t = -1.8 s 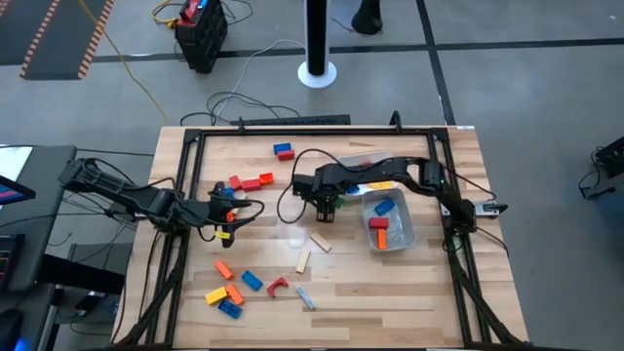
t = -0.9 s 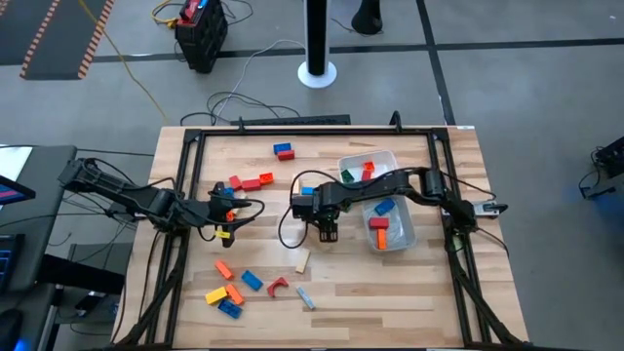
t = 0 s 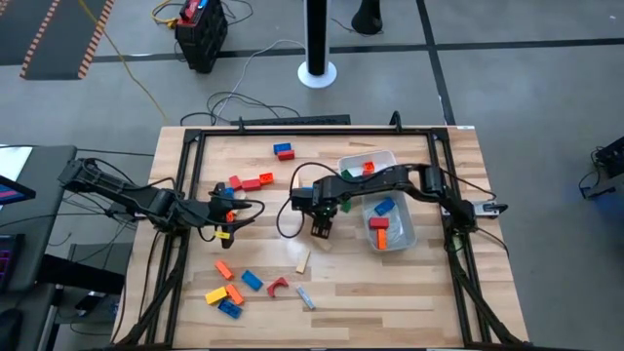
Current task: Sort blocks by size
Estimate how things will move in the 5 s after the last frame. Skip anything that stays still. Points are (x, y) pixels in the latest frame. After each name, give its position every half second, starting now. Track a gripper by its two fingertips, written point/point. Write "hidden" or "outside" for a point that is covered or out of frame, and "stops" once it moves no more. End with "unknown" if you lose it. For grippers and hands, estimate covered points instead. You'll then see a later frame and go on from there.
robot's right gripper: (322, 223)/(326, 209) (321, 221)/(324, 209) (327, 213)/(328, 205) (334, 174)/(339, 165) (350, 172)/(356, 162) (343, 196)/(342, 182) (341, 224)/(333, 211) (351, 211)/(340, 201) (355, 207)/(343, 199) (349, 205)/(342, 200) (336, 188)/(331, 180)

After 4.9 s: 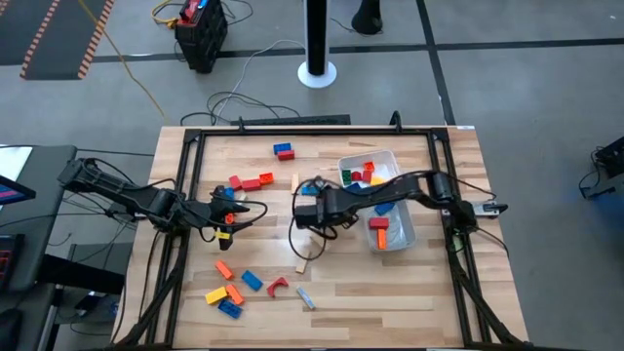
robot's left gripper: (250, 211)/(252, 223) (250, 211)/(252, 223) (250, 211)/(252, 223) (250, 211)/(253, 223) (249, 212)/(252, 224) (249, 212)/(252, 224) (249, 212)/(252, 224) (249, 212)/(252, 224) (249, 208)/(252, 220) (251, 203)/(255, 215) (254, 198)/(258, 211)
robot's right gripper: (335, 196)/(329, 190) (356, 171)/(359, 161) (351, 183)/(355, 169) (311, 237)/(313, 222) (311, 243)/(317, 230) (314, 242)/(321, 230) (316, 243)/(322, 232) (319, 241)/(322, 235) (332, 199)/(336, 193) (369, 199)/(373, 193) (377, 216)/(384, 208)

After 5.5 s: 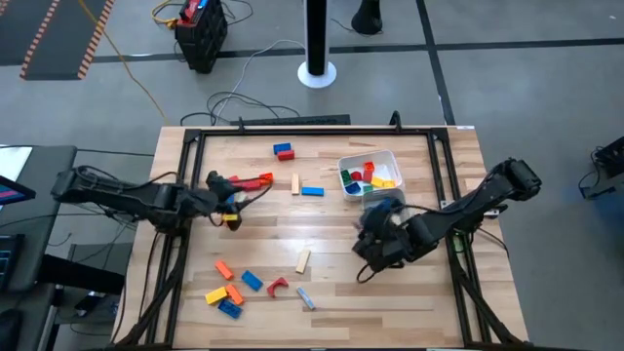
red rectangular block: (251, 184) (251, 184) (251, 184) hidden (259, 189) (267, 212) (280, 234) (286, 244) (293, 254) hidden hidden
robot's left gripper: (247, 188)/(253, 199) (246, 180)/(253, 189) (252, 173)/(259, 183) (251, 181)/(256, 192) (252, 184)/(255, 190) (271, 212)/(271, 219) (285, 239)/(283, 247) (290, 243)/(288, 250) (302, 255)/(299, 263) (306, 254)/(302, 265) (289, 226)/(287, 243)
robot's right gripper: (355, 222)/(364, 210) (311, 242)/(317, 227) (305, 253)/(308, 238) (305, 256)/(308, 241) (308, 257)/(311, 242) (306, 262)/(305, 248) (295, 257)/(293, 243) (294, 253)/(291, 241) (292, 259)/(289, 247) (294, 255)/(292, 248) (327, 233)/(327, 223)

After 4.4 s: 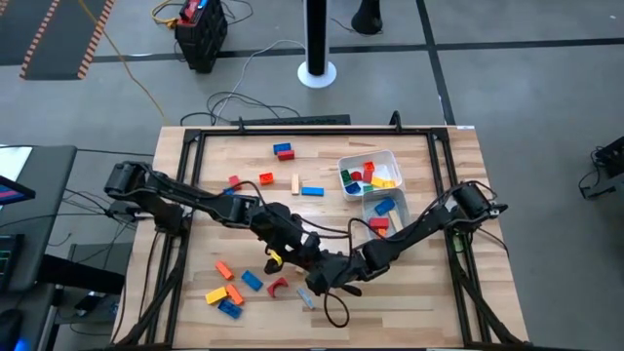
light blue plank: (305, 297) (305, 297) (305, 297) (305, 297) (305, 297) (305, 297) (306, 297) (328, 276) (362, 241) (382, 220) hidden
robot's left gripper: (306, 256)/(303, 265) (292, 231)/(290, 247) (278, 225)/(278, 241) (282, 229)/(282, 246) (269, 234)/(271, 251) stops
robot's right gripper: (293, 256)/(291, 249) (313, 240)/(312, 231) (370, 218)/(377, 208) (348, 225)/(358, 211) (307, 288)/(309, 270) (302, 301)/(307, 283) (304, 302)/(308, 285) (320, 281)/(321, 276) (371, 226)/(374, 223) (381, 227)/(392, 216) (319, 259)/(322, 242)

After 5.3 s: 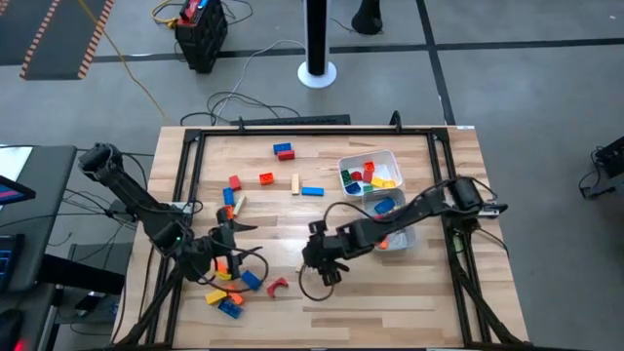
pale wooden plank: (303, 260) hidden hidden hidden hidden hidden hidden hidden (390, 215) stops
robot's right gripper: (311, 266)/(307, 250) (303, 270)/(296, 256) (307, 264)/(303, 254) (314, 252)/(312, 245) (340, 227)/(341, 219) (375, 203)/(381, 197) (355, 210)/(364, 199) (312, 206)/(317, 195) (308, 192)/(312, 180) (308, 195)/(312, 184) (309, 191)/(310, 186)

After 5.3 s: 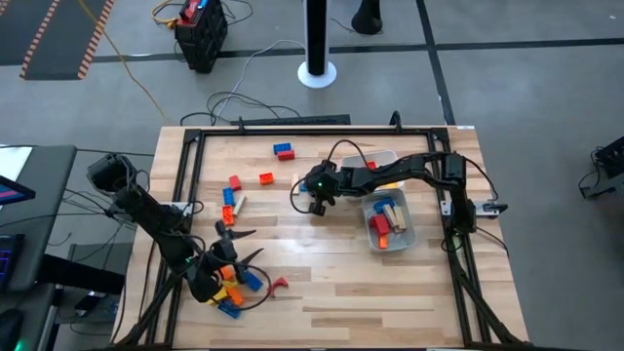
blue rectangular block: (311, 188) (310, 188) (310, 188) (311, 189) hidden hidden hidden hidden (396, 239) stops
red arch block: (277, 286) (277, 286) (277, 286) (277, 286) (277, 286) (277, 286) (277, 286) (277, 286) (279, 281) (285, 271) (291, 260)
robot's left gripper: (257, 233)/(263, 249) (252, 236)/(259, 252) (251, 234)/(259, 251) (252, 233)/(259, 249) (253, 232)/(260, 247) (256, 235)/(263, 251) (260, 244)/(262, 263) (255, 243)/(257, 261) stops
robot's right gripper: (309, 190)/(310, 188) (305, 192)/(307, 186) (307, 194)/(311, 184) (312, 196)/(314, 190) (318, 211)/(320, 204) (377, 238)/(381, 231) (383, 232)/(393, 221) (301, 280)/(300, 263) (276, 290)/(271, 275) (281, 285)/(277, 274) (287, 269)/(286, 261)

